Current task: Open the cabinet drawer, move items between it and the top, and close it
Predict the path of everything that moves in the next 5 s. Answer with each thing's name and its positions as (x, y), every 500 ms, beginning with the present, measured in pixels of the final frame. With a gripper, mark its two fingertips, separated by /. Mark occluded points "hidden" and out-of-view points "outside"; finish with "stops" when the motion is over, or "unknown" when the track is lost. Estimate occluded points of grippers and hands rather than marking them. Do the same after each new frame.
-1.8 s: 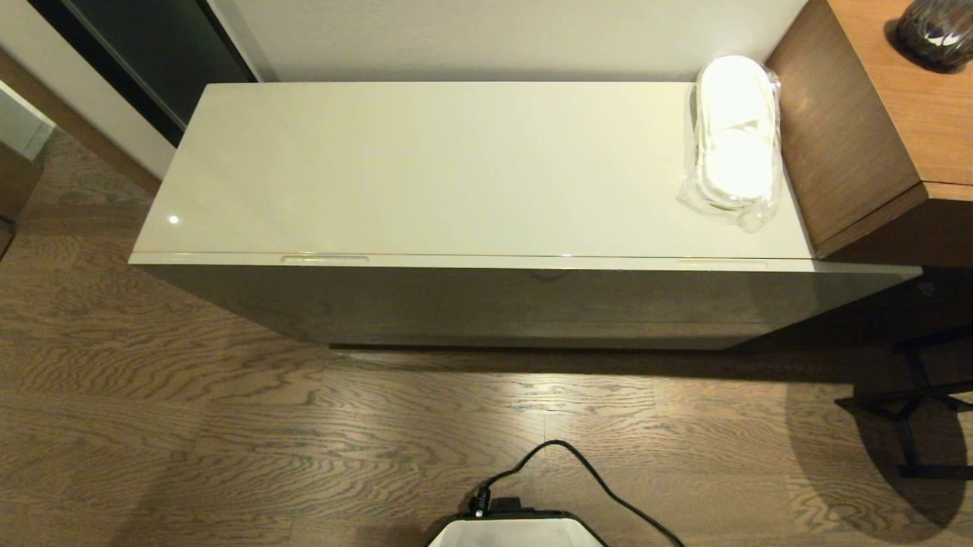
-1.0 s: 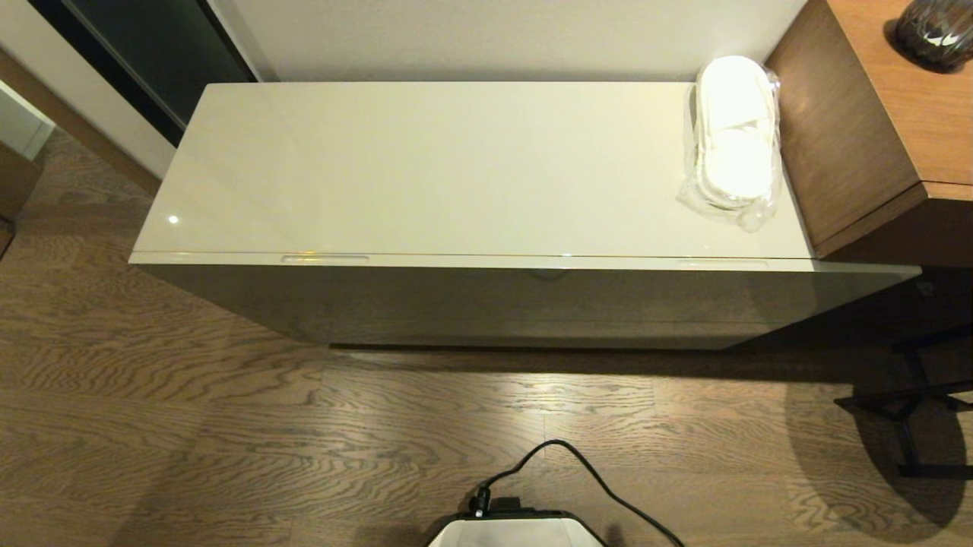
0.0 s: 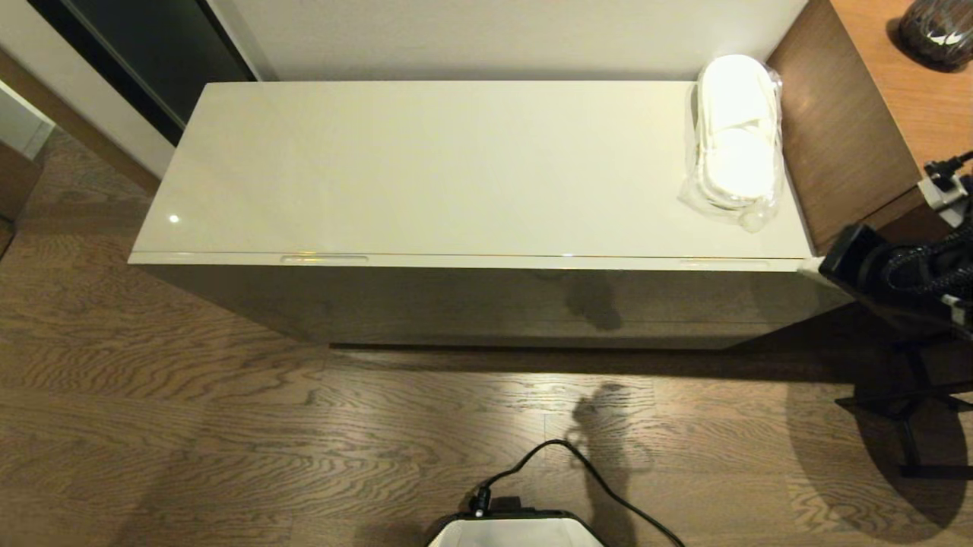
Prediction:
white cabinet drawer: (525, 277) (525, 277) (524, 278) (524, 280) (523, 283) (525, 277) (525, 277) (525, 277) (525, 278) (523, 286) (520, 316)
robot's right gripper: (804, 257)/(806, 258) (741, 245)/(742, 246) (726, 248)/(728, 249) (721, 264)/(723, 265) (712, 333)/(714, 334) (727, 312)/(728, 313) (762, 236)/(763, 238) (754, 241)/(755, 243) (744, 266)/(745, 267) (732, 303)/(733, 305) (724, 375)/(726, 377)

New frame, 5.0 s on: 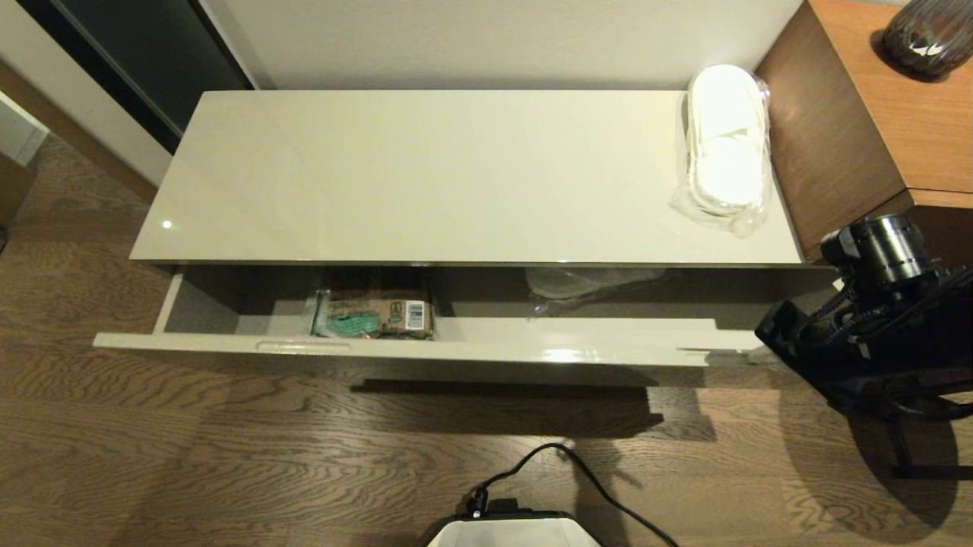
white cabinet drawer: (520, 316) (523, 340) (525, 351) stops
robot's right gripper: (724, 375)/(726, 377) (743, 394)/(745, 395) (742, 350)/(743, 352) (734, 304)/(735, 306) (756, 236)/(758, 238) (788, 167)/(816, 184) (757, 165)/(805, 195) (738, 154)/(793, 189) (718, 158)/(771, 193) (724, 170)/(752, 188) (729, 173)/(747, 186)

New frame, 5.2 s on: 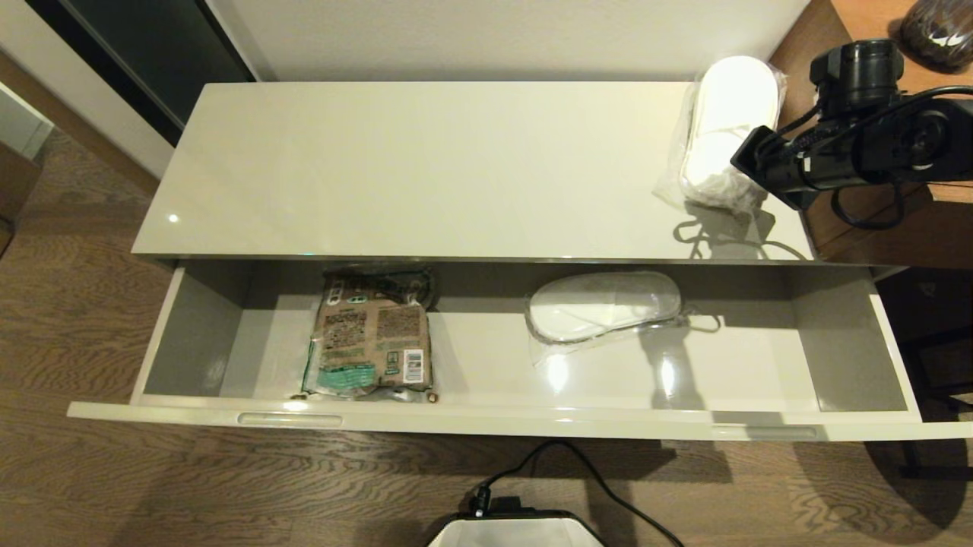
white slippers in plastic wrap: (728, 138) (727, 136) (733, 137) (739, 143) (757, 141) (801, 170) (838, 231) (842, 268) (858, 312) (830, 345) (775, 325)
robot's right gripper: (732, 171)/(747, 181) (741, 164)/(749, 170) (756, 158)/(762, 162) (766, 152)/(771, 156) (793, 138)/(798, 143) (846, 163)/(851, 169) (896, 220)/(903, 225) (891, 259)/(899, 264) (920, 296)/(929, 300) (891, 342)/(900, 347) (803, 307)/(810, 311)

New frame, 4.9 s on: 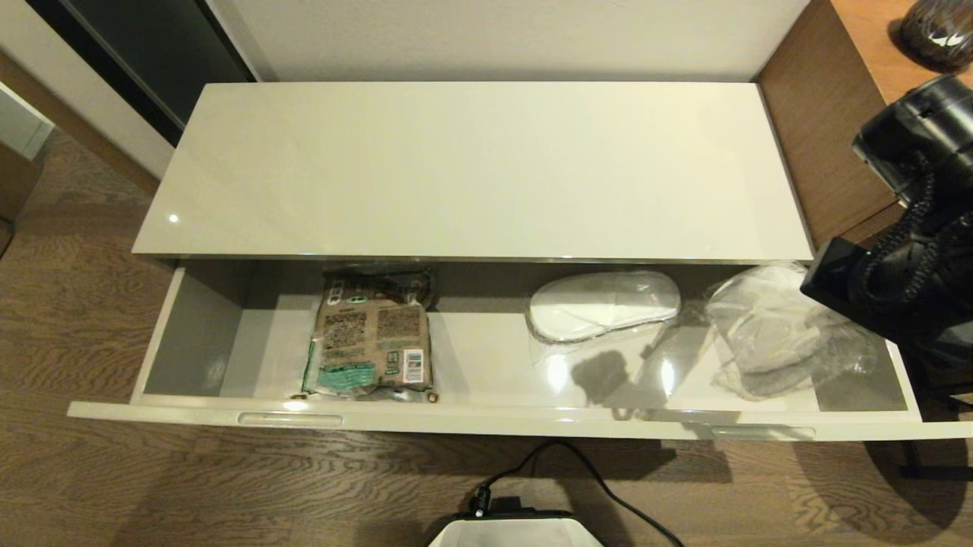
white slippers in plastic wrap: (778, 330) (749, 298) (699, 325) (696, 349) stops
robot's right gripper: (809, 317)/(816, 321) (776, 268)/(781, 271) (743, 267)/(774, 285) (733, 258)/(794, 295) (764, 300)/(829, 335) (861, 346)/(864, 347) (890, 379)/(892, 379) (910, 397)/(912, 398) (971, 424)/outside (956, 392)/(958, 393) (948, 393)/(950, 394)

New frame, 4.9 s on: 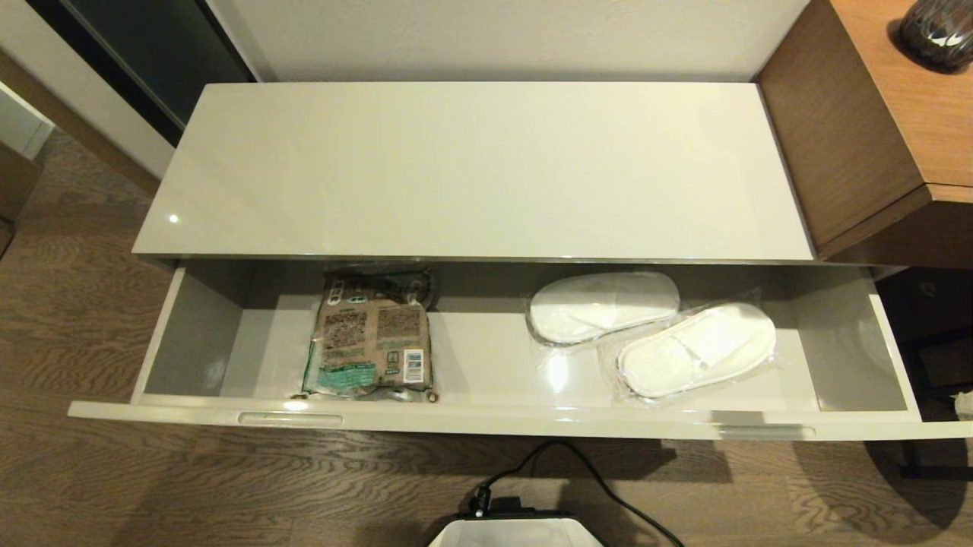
robot's right gripper: (948, 394)/(951, 395) (953, 397)/(955, 398) (960, 406)/(962, 406) outside outside outside outside outside outside outside outside

